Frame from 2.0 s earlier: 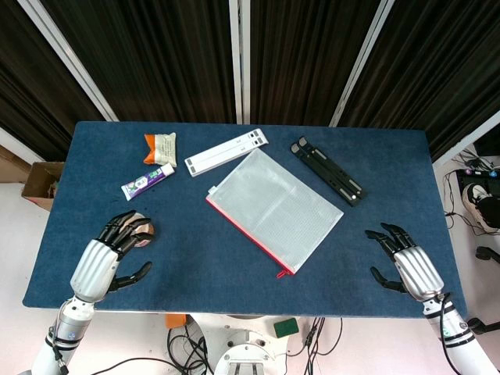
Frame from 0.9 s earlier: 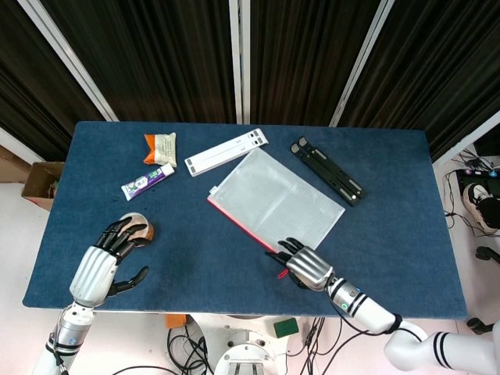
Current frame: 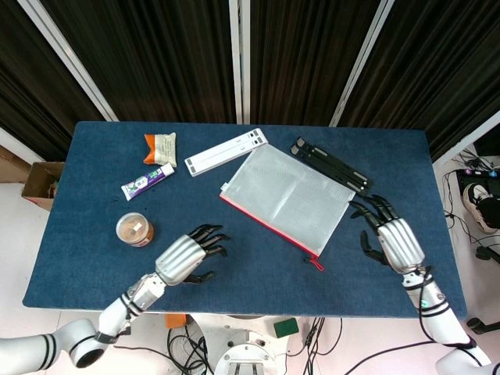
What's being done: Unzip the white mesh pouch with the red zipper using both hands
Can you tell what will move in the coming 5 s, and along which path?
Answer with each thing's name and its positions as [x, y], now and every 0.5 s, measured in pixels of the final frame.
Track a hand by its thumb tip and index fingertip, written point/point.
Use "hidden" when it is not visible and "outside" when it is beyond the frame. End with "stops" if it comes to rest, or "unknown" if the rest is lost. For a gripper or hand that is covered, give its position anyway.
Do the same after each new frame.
white mesh pouch with red zipper: [290, 198] [290, 198] [290, 198] [290, 198] [288, 198] [284, 197] [279, 194] [270, 190] [264, 185] stops
left robot hand: [213, 273]/[226, 255] [269, 270]/[284, 258] [300, 266]/[314, 257] [309, 263]/[320, 255] [309, 263]/[318, 255] [304, 258]/[310, 252] [293, 247]/[299, 242] [276, 229]/[280, 224] [272, 220]/[276, 215] [272, 216]/[276, 212] [273, 215]/[276, 210]
right robot hand: [363, 231]/[351, 216] [390, 228]/[379, 213] [391, 225]/[379, 210] [391, 225]/[380, 209] [392, 226]/[381, 210] [387, 228]/[375, 213] [378, 231]/[367, 216] [353, 241]/[344, 218] [312, 232]/[305, 215] [291, 224]/[286, 209] [285, 222]/[281, 209]

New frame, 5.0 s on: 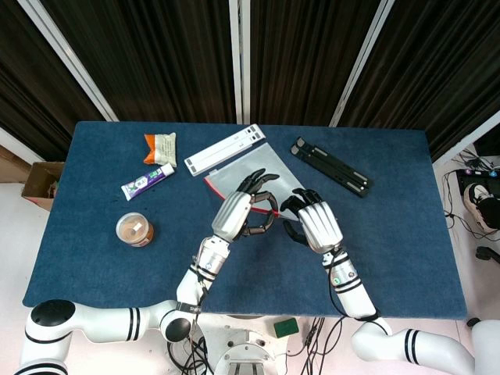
white mesh pouch with red zipper: [263, 184] [265, 184] [267, 185] [267, 187] [270, 188] [274, 189] [279, 187] [284, 185] [286, 186] [289, 190] [295, 187]
left robot hand: [273, 215]/[276, 210] [270, 213]/[273, 209] [265, 213]/[267, 208] [257, 210]/[260, 205] stops
right robot hand: [285, 222]/[281, 209] [279, 219]/[277, 212] [280, 214]/[278, 208] [280, 210]/[279, 205] [279, 207]/[278, 202] [278, 206]/[278, 199] [280, 203]/[279, 196] [280, 199]/[279, 193] [279, 196]/[278, 189] [281, 192]/[282, 183] [287, 187]/[287, 178]

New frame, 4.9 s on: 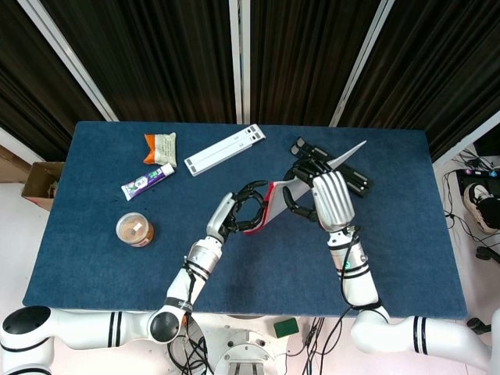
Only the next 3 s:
white mesh pouch with red zipper: [293, 188] [302, 185] [295, 196] [275, 203] [267, 199] [271, 218] [281, 228]
left robot hand: [262, 209]/[264, 204] [247, 210]/[248, 205] [219, 208]/[220, 203] [195, 209]/[195, 204] [182, 211]/[183, 206] [180, 210]/[178, 189] [142, 212]/[138, 182]
right robot hand: [285, 188]/[285, 179] [294, 184]/[296, 175] [299, 184]/[301, 177] [295, 198]/[295, 191] [300, 200]/[300, 193] [298, 235]/[287, 214] [321, 262]/[307, 222]

